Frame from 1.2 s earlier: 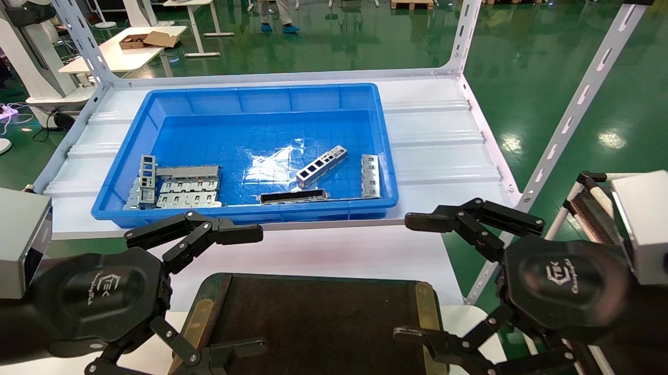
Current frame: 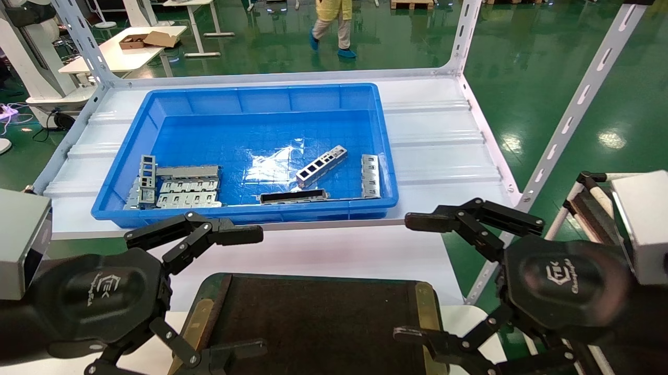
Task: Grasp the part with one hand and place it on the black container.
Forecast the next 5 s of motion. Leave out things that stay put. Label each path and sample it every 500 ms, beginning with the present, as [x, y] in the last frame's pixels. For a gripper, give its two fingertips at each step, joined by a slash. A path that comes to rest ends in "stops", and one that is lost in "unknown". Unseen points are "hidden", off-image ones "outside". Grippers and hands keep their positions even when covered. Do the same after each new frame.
perforated silver metal bracket: [322, 166] [322, 166] [322, 166] [322, 166] [322, 166] [322, 165] [321, 155] [325, 123] [364, 171] [358, 284] [353, 346]
robot's left gripper: [251, 332]/[249, 242] [285, 248]/[270, 187] [325, 177]/[301, 142] [331, 169]/[305, 144] [326, 175]/[301, 154] [320, 176]/[303, 162] [316, 165]/[309, 159] [324, 121]/[318, 117] [335, 196]/[332, 188] [336, 348]/[333, 339] [339, 332]/[333, 329]
robot's right gripper: [403, 330]/[405, 216] [403, 330]/[405, 216] [403, 330]/[405, 216] [403, 330]/[405, 216] [399, 324]/[401, 220] [389, 304]/[391, 233] [382, 278]/[383, 253] [381, 268]/[382, 262] stops

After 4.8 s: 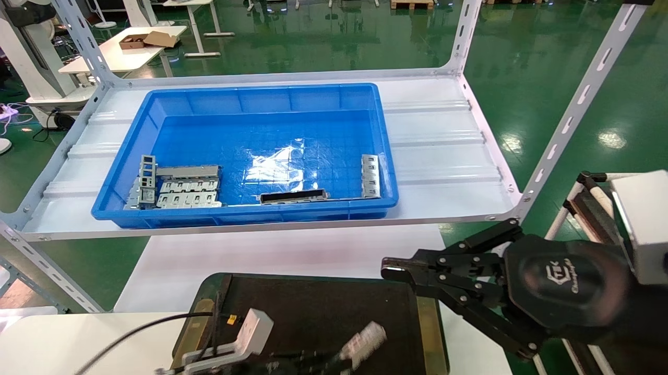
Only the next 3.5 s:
perforated silver metal bracket: [355, 352] [351, 338] [347, 323] [345, 313] [349, 317] stops
robot's left gripper: [344, 349]/[339, 344] [335, 321]/[328, 320] [342, 320]/[335, 320] [344, 326]/[337, 326] [350, 323]/[340, 323] [355, 319]/[332, 313] [347, 333]/[318, 310] [327, 346]/[304, 303]
robot's right gripper: [381, 268]/[382, 262] [381, 268]/[382, 262] [381, 268]/[382, 262] [381, 268]/[382, 262] [382, 280]/[383, 252] [389, 304]/[391, 232] [400, 325]/[401, 220] [403, 330]/[405, 216]

